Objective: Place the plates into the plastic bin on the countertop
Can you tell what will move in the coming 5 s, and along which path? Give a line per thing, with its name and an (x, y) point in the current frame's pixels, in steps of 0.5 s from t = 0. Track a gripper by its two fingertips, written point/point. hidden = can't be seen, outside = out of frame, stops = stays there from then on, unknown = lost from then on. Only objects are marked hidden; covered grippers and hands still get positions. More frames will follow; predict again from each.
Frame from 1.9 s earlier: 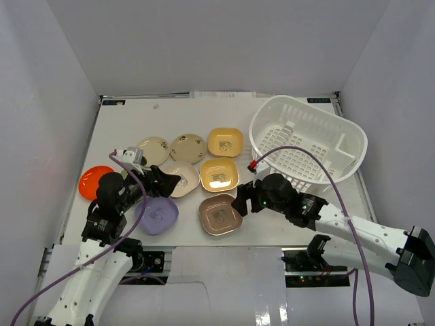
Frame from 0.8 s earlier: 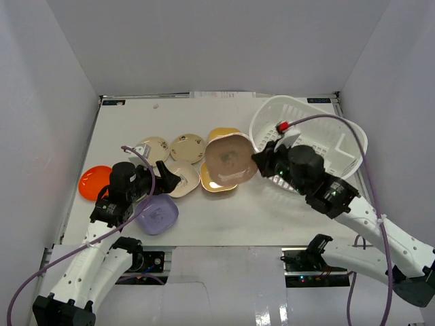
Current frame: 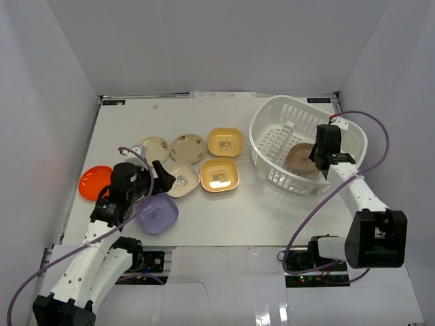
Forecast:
purple square plate: (156, 213) (156, 213) (156, 213) (158, 215) (189, 209) (250, 180) (302, 156) stops
yellow square plate: (220, 175) (220, 175) (220, 175) (220, 175) (220, 175) (220, 175) (220, 175) (220, 175) (221, 177) (227, 169) (265, 148)
robot's left gripper: (158, 180)/(175, 178) (142, 168)/(162, 166) (137, 167)/(158, 164) (136, 167)/(157, 164) (130, 168)/(151, 164) (134, 168)/(155, 164) (135, 168)/(156, 165) (138, 169)/(158, 165) stops
robot's right gripper: (318, 154)/(323, 156) (253, 149)/(267, 148) (183, 204)/(195, 200) (178, 211)/(179, 210) (207, 183)/(207, 183) (324, 142)/(324, 142) (308, 145)/(322, 153) (223, 184)/(234, 177) (210, 198)/(215, 188) (211, 202)/(211, 202) (260, 119)/(260, 119)

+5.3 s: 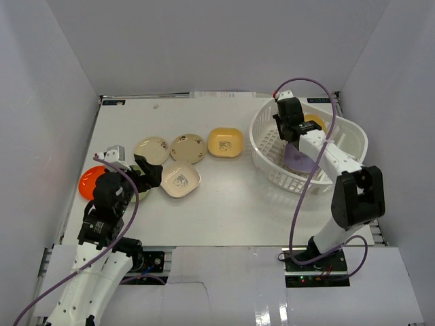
yellow square plate: (308, 130) (303, 154) (302, 155) (302, 155) (302, 155) (302, 155) hidden hidden hidden hidden hidden
cream square plate: (179, 179) (179, 179) (179, 179) (183, 180) (227, 160) (304, 124) (305, 146) (302, 154) stops
green square plate: (132, 184) (132, 184) (132, 184) (132, 184) (132, 184) (132, 184) (132, 184) (132, 184) (132, 184) (142, 192) (233, 152)
robot's left gripper: (140, 170)/(161, 166) (141, 170)/(162, 166) (140, 170)/(160, 165) (140, 170)/(160, 165) (140, 170)/(160, 165) (140, 170)/(161, 166) (141, 170)/(161, 166) (132, 156)/(153, 152) (120, 165)/(142, 158) stops
robot's right gripper: (288, 131)/(288, 131) (278, 140)/(295, 138) (208, 173)/(221, 169) (196, 176)/(204, 177) (223, 172)/(223, 172) (323, 136)/(323, 136) (317, 145)/(328, 154) (221, 165)/(233, 165) (148, 182)/(160, 181) (154, 184)/(155, 184) (211, 157)/(211, 157)

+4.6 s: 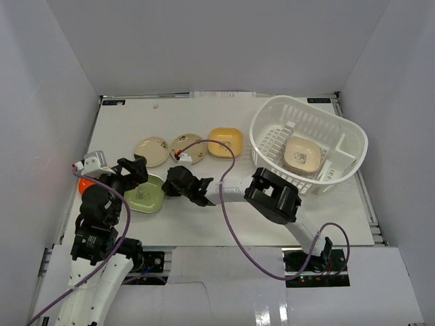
green square plate: (145, 194) (260, 139) (303, 140) (308, 149) (309, 149) (309, 149) (309, 149) (309, 149) (304, 149) stops
yellow square plate: (225, 142) (225, 142) (225, 142) (225, 142) hidden (226, 144) (220, 127) (303, 112) (309, 141) (312, 154) (313, 154)
robot's left gripper: (121, 164)/(143, 157) (127, 163)/(149, 158) (136, 163)/(157, 160) (141, 164)/(162, 161) (141, 164)/(162, 162) (142, 165)/(163, 162) (142, 165)/(163, 162) (141, 164)/(162, 162) (141, 164)/(162, 162) (141, 164)/(162, 162) (120, 143)/(142, 140)
robot's right gripper: (163, 186)/(163, 186) (265, 133)/(265, 133) (327, 150)/(331, 153) (265, 133)/(274, 133) (212, 162)/(221, 151) (217, 165)/(221, 157) (211, 152)/(211, 152) (280, 112)/(280, 112) (293, 144)/(297, 144) (271, 128)/(279, 126) (172, 174)/(181, 170)

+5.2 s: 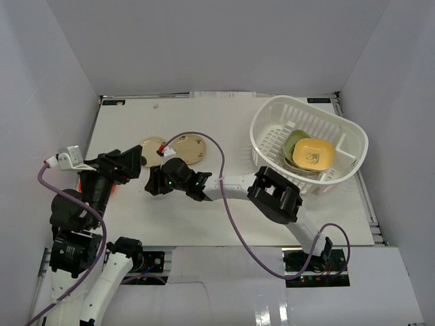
round beige floral plate: (188, 149) (188, 149) (188, 149) (188, 149) (188, 149) (188, 151) (194, 149) (219, 122) (294, 142) (301, 153) (302, 153)
round cream plate with dark patch: (152, 151) (152, 151) (152, 151) (152, 151) (152, 151) (152, 151) (152, 151) (152, 151) (152, 151) (151, 140) (194, 125)
robot's left gripper: (119, 148)/(140, 144) (136, 171)/(150, 158) (134, 181)/(141, 165) (141, 175)/(144, 165) (143, 168)/(143, 167) (140, 166)/(140, 166) (137, 171)/(140, 160) (139, 171)/(143, 158) (142, 163)/(142, 163) (140, 152)/(140, 152) (183, 132)/(183, 132)
robot's right gripper: (146, 186)/(154, 183) (176, 193)/(182, 190) (195, 188)/(203, 186) (194, 179)/(204, 179) (201, 157)/(210, 162) (203, 153)/(203, 153) (205, 156)/(205, 156) (245, 118)/(245, 118) (318, 147)/(318, 147) (315, 148)/(325, 156) (321, 122)/(322, 123)

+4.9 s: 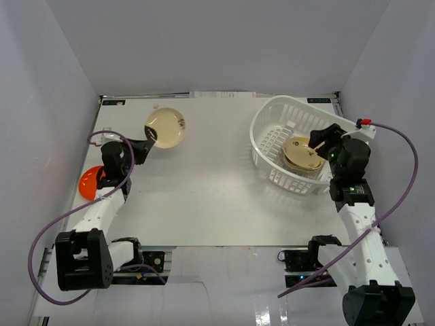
round cream plate with dark patch: (165, 128) (263, 118) (312, 135) (302, 147) (302, 152) stops
round orange plate: (97, 183) (97, 183) (97, 183) (97, 183) (97, 183) (97, 183) (97, 183) (98, 182) (107, 176) (135, 160) (183, 160)
robot's left gripper: (154, 141)/(154, 141) (242, 123)/(242, 123) (292, 134)/(292, 134) (286, 143)/(287, 143) (279, 134)/(298, 133) (131, 151)/(143, 135) (103, 195)/(109, 175) (106, 205)/(108, 188) (107, 193)/(107, 190) (119, 179)/(119, 179) (166, 170)/(166, 170)
robot's right gripper: (313, 131)/(326, 138) (326, 114)/(326, 114) (323, 124)/(323, 124) (319, 130)/(320, 131) (313, 133)/(314, 133) (287, 143)/(288, 143) (260, 157)/(261, 157) (249, 165)/(250, 165) (246, 169)/(247, 169) (239, 173)/(241, 172) (214, 170)/(230, 165)

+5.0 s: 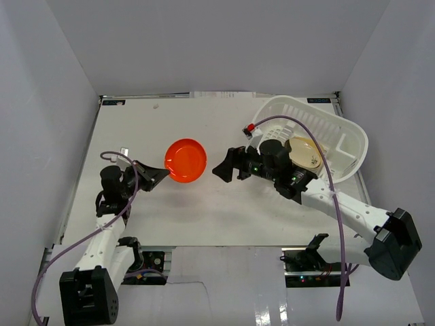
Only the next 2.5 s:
round orange plate: (186, 160) (214, 161) (285, 125) (305, 143) (306, 151) (306, 151)
robot's left gripper: (169, 171)/(169, 171) (183, 175)/(183, 175) (179, 169)/(188, 171) (178, 183)/(188, 187) (177, 183)/(188, 186) (175, 160)/(185, 167)
robot's right gripper: (213, 170)/(229, 164) (218, 161)/(219, 161) (295, 122)/(295, 122) (320, 153)/(322, 154) (314, 145)/(329, 157) (291, 131)/(305, 134)

